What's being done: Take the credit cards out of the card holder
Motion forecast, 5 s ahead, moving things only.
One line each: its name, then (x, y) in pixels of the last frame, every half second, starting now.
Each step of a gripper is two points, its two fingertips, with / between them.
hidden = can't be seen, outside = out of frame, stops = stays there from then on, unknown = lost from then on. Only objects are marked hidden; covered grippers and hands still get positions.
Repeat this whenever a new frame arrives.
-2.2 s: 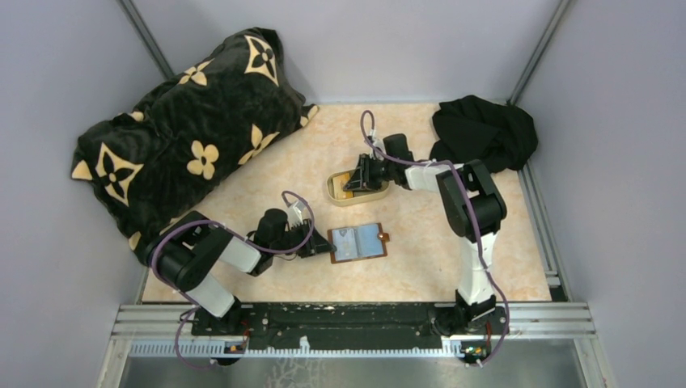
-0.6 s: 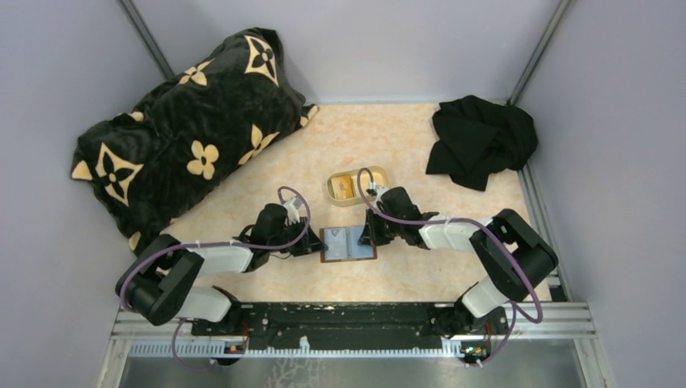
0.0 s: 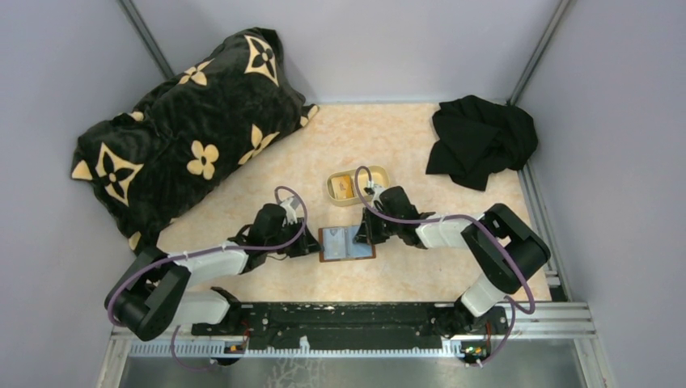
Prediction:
robot's left gripper: (320, 249)/(323, 248) (327, 247)/(331, 246) (333, 246)/(337, 245) (334, 246)/(339, 246) (345, 239)/(349, 239) (334, 241)/(345, 240) (327, 243)/(339, 240) (325, 244)/(336, 240) (326, 244)/(337, 240) stops

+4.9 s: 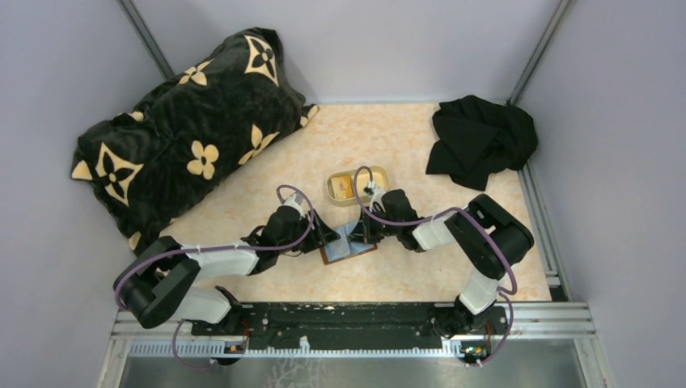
brown card holder with blue sleeves: (347, 241) (348, 241) (348, 241) (348, 241) (348, 240) (347, 239) (342, 240) (342, 240) (341, 247) (339, 256) (340, 239)
robot's left gripper: (329, 241)/(340, 236) (331, 240)/(342, 236) (331, 242)/(343, 238) (331, 242)/(343, 238) (331, 241)/(343, 237) (335, 233)/(347, 229) (358, 217)/(368, 215) (329, 242)/(339, 239) (327, 247)/(339, 242) (318, 243)/(329, 239) (313, 240)/(324, 235)
robot's right gripper: (348, 239)/(348, 239) (348, 239)/(348, 239) (348, 239)/(348, 239) (347, 238)/(347, 238) (347, 238)/(347, 238) (348, 237)/(348, 237) (345, 239)/(345, 239) (345, 239)/(345, 239) (345, 245)/(345, 245) (341, 255)/(341, 255) (342, 234)/(342, 234)

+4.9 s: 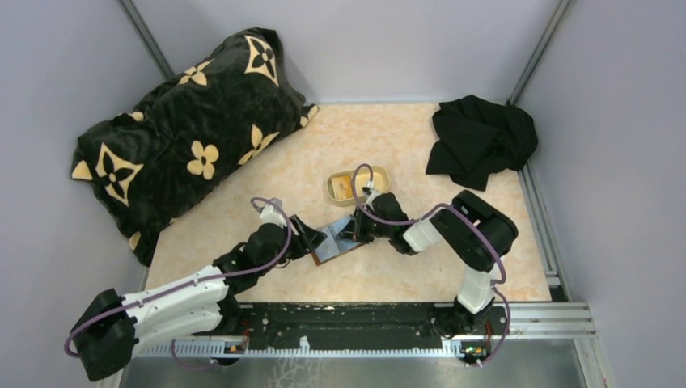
robot's left gripper: (313, 239)/(325, 234) (316, 240)/(327, 234) (328, 237)/(339, 232) (324, 238)/(335, 232) (324, 241)/(335, 236) (329, 236)/(341, 231) (330, 237)/(342, 233) (331, 234)/(343, 230) (350, 221)/(360, 218) (351, 224)/(360, 221) (342, 228)/(353, 224)
robot's right gripper: (339, 236)/(339, 236) (346, 221)/(346, 221) (349, 235)/(349, 235) stops

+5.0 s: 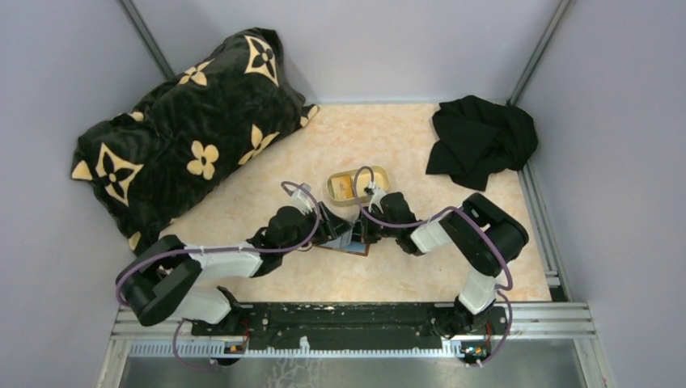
robot's left gripper: (343, 227)/(353, 224) (349, 238)/(359, 234) (351, 237)/(359, 233) (353, 228)/(363, 226) (350, 234)/(360, 232) (351, 233)/(361, 231) (354, 241)/(361, 238) (358, 240)/(363, 238) (358, 239)/(362, 237) (357, 229)/(360, 227) (359, 228)/(360, 227)
robot's right gripper: (345, 237)/(345, 237) (354, 240)/(354, 240) (366, 234)/(366, 234) (368, 232)/(368, 232) (370, 243)/(370, 243) (371, 243)/(371, 243) (375, 228)/(375, 228) (374, 230)/(374, 230) (370, 230)/(370, 230) stops

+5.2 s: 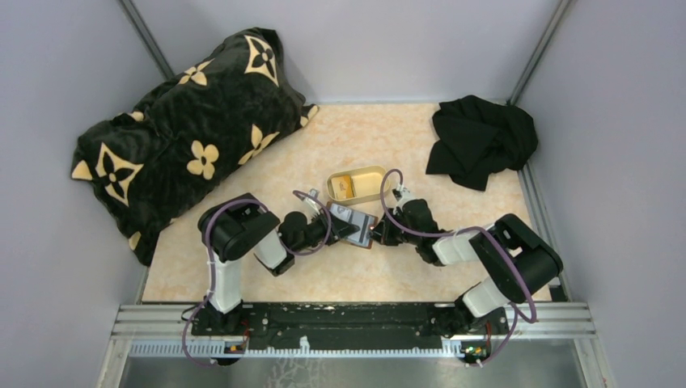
white card with black stripe: (358, 227) (353, 231) (348, 232) (340, 228) (331, 212) (338, 215) (342, 220) (342, 219) (341, 196) (344, 181) (346, 186)
robot's left gripper: (359, 229)/(360, 228) (353, 234)/(354, 233) (346, 236)/(346, 236) (336, 234)/(336, 234) (325, 217)/(325, 217) (333, 223)/(333, 223) (338, 227)/(338, 227) (338, 228)/(338, 228) (329, 234)/(331, 233) (325, 243)/(327, 242) (325, 243)/(327, 242)
robot's right gripper: (368, 235)/(368, 235) (369, 236)/(369, 236) (369, 236)/(369, 236) (368, 235)/(368, 235) (364, 237)/(367, 237) (352, 212)/(357, 210) (348, 219)/(351, 218) (350, 218)/(350, 218) (355, 201)/(355, 201) (351, 174)/(351, 174) (352, 184)/(352, 184)

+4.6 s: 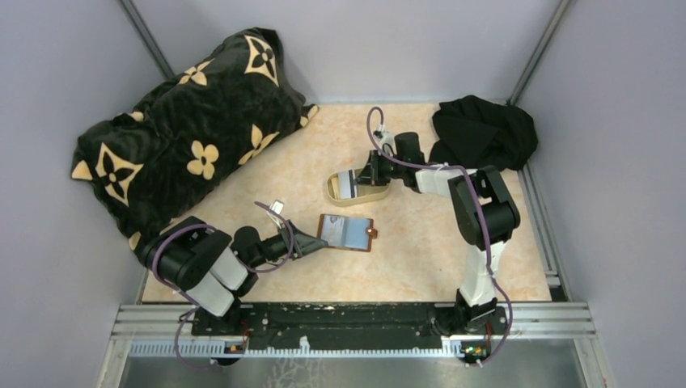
robot's left gripper: (325, 243)/(327, 242) (325, 244)/(327, 243) (325, 247)/(327, 246) (328, 228)/(331, 228) (327, 227)/(330, 226) (326, 239)/(329, 238) (334, 249)/(337, 248) (322, 226)/(327, 225) (322, 230)/(322, 230) (326, 229)/(326, 229) (327, 228)/(327, 228)
robot's right gripper: (354, 183)/(354, 183) (352, 186)/(352, 186) (354, 184)/(359, 184) (346, 186)/(346, 186) (349, 232)/(349, 232) (347, 234)/(348, 234) (341, 233)/(347, 232) (338, 229)/(344, 229) (337, 226)/(343, 226) stops

